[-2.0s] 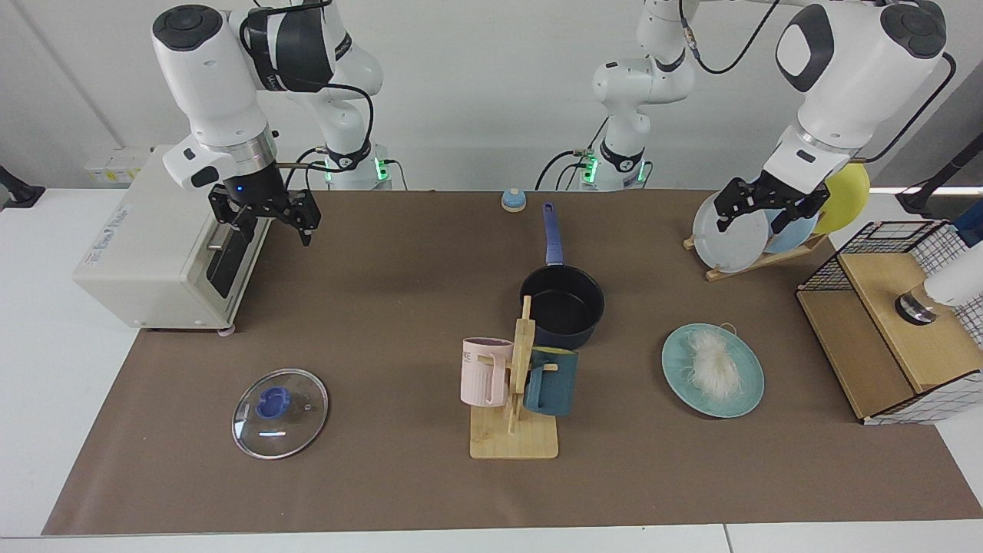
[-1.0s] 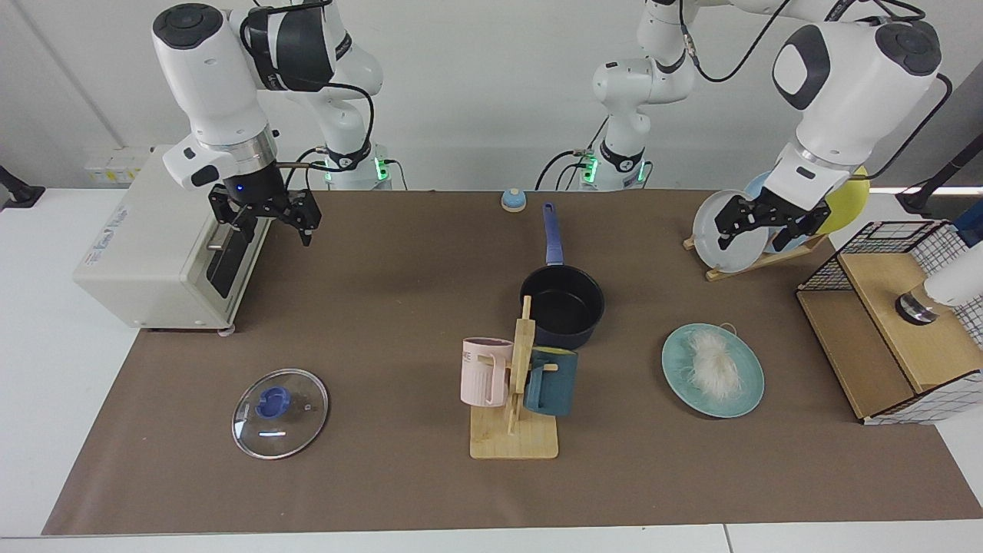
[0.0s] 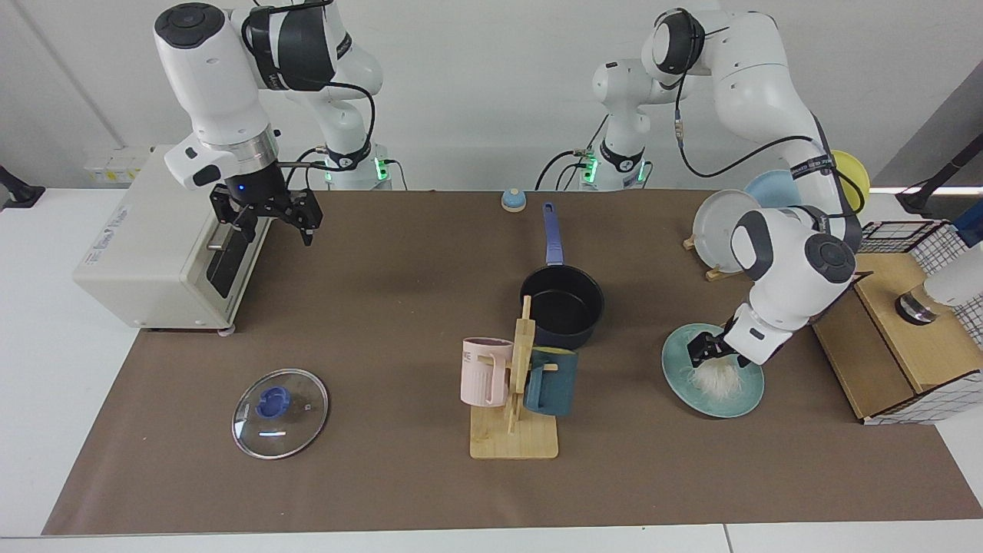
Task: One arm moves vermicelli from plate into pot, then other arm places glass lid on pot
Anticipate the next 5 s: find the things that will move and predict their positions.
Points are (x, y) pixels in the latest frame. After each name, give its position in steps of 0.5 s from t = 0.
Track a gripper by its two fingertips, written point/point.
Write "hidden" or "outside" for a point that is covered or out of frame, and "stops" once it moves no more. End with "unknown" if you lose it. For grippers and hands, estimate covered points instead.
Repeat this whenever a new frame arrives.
white vermicelli bundle: (713, 364) (713, 366) (713, 365) (722, 357) (752, 322) (703, 275) (599, 258) (557, 266) (557, 300) (560, 309) (558, 310)
robot's left gripper: (696, 363)/(739, 363) (685, 374)/(725, 373) (693, 376)/(713, 375) (703, 364)/(718, 363) (729, 329)/(745, 329) (682, 277)/(699, 276) (571, 254)/(586, 251) (540, 268)/(555, 266) (543, 304)/(557, 301) (547, 310)/(561, 307) (540, 309)/(579, 303)
robot's right gripper: (255, 240)/(308, 243) (257, 240)/(310, 243) (257, 240)/(310, 243) (258, 240)/(311, 243) (259, 240)/(312, 243) (259, 240)/(312, 243) (258, 240)/(312, 243) (253, 280)/(309, 282) (274, 414)/(324, 416) (246, 422)/(297, 424) (258, 410)/(304, 409)

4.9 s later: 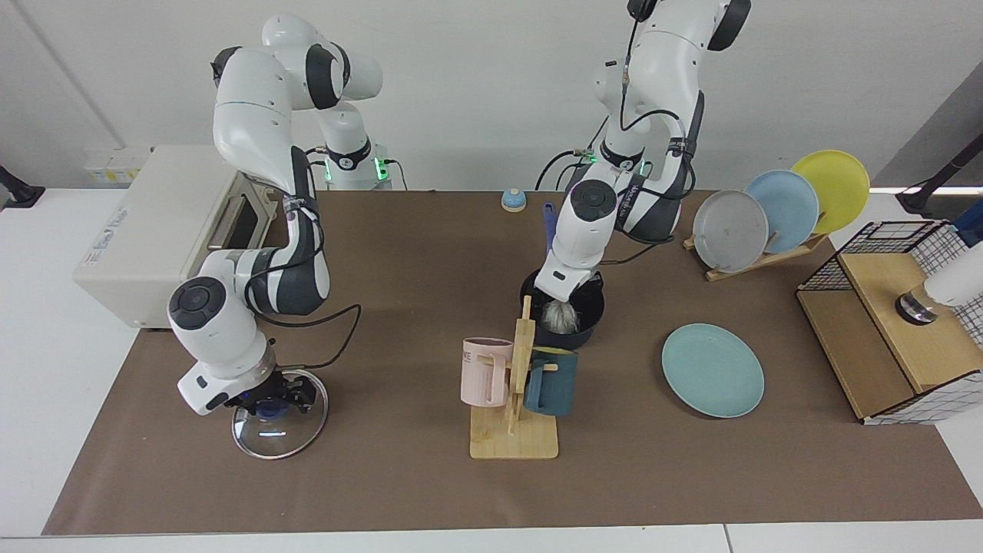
glass lid with blue knob: (280, 413) (282, 408) (310, 360) (419, 260) (501, 256) (551, 283) (562, 291) stops
robot's left gripper: (540, 310)/(577, 305) (553, 290)/(596, 282) (619, 286)/(668, 281) (700, 269)/(751, 265) (716, 250)/(766, 247) (720, 248)/(771, 245) (707, 245)/(758, 247) stops
robot's right gripper: (257, 411)/(304, 410) (271, 409)/(294, 408) (300, 358)/(325, 356) (404, 243)/(428, 246) (495, 247)/(516, 252) (541, 285)/(562, 289) (552, 288)/(572, 291) stops

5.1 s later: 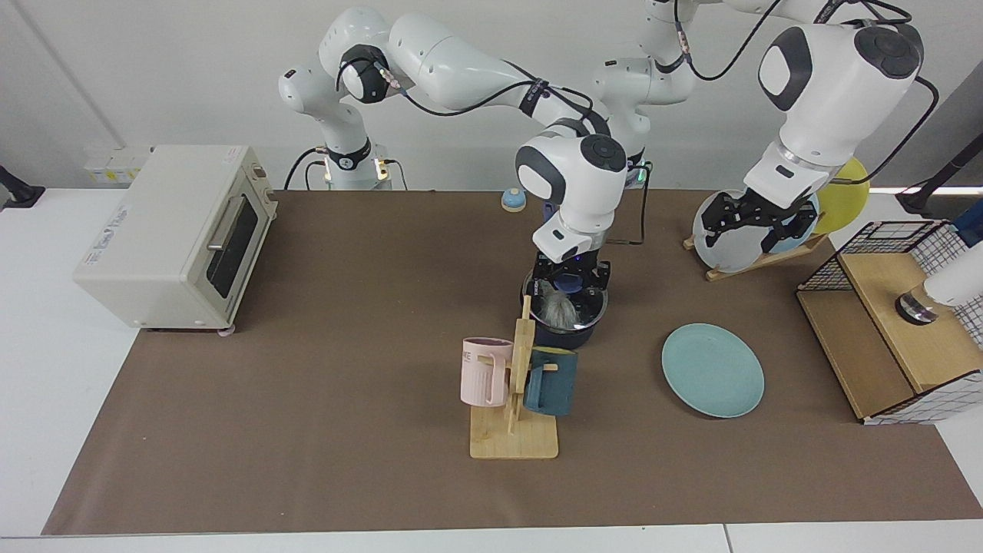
robot's right gripper: (555, 292)/(575, 295) (542, 283)/(585, 290) (546, 279)/(580, 284) (557, 275)/(557, 275) (562, 276)/(562, 276) (563, 270)/(564, 270) (550, 264)/(550, 264) (527, 299)/(528, 299) stops

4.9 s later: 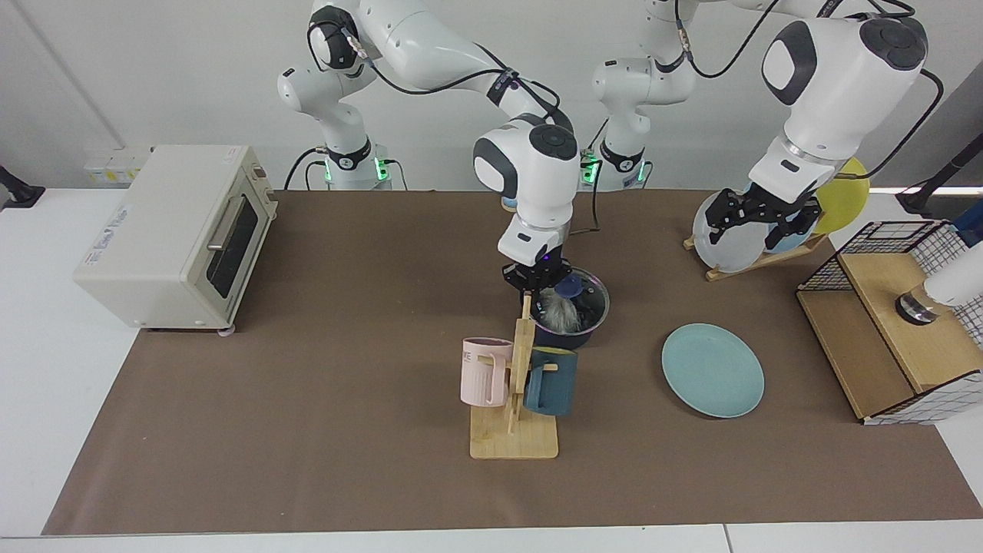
robot's right gripper: (533, 300)/(533, 300) (539, 296)/(539, 296) (568, 313)/(568, 313) (583, 305)/(583, 305) (585, 310)/(586, 310) (608, 304)/(608, 304) (606, 301)/(607, 301) (605, 303)/(605, 303) (604, 304)/(605, 304) (603, 306)/(603, 306) (572, 290)/(572, 290)

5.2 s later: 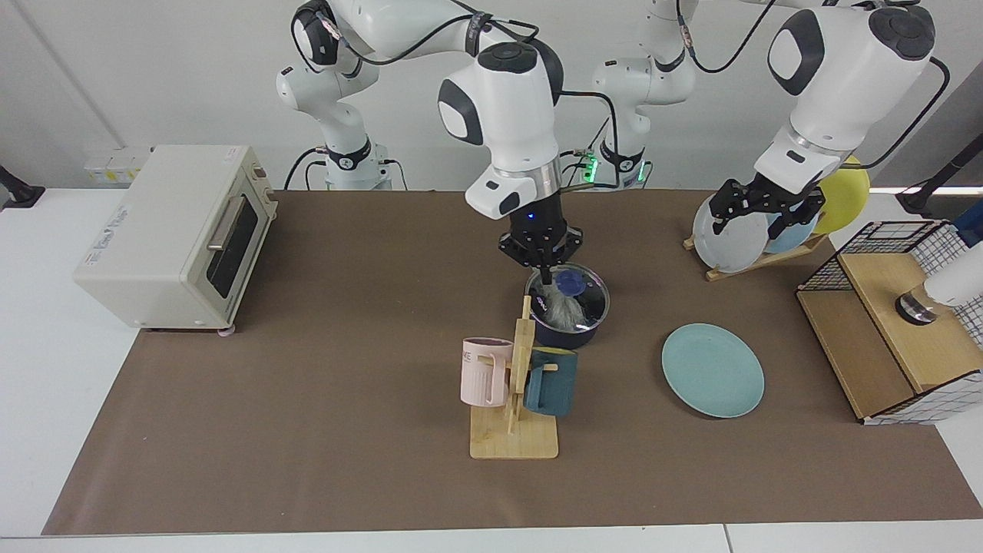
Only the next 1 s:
robot's right gripper: (542, 281)/(542, 281) (450, 275)/(451, 275) (341, 288)/(346, 288)

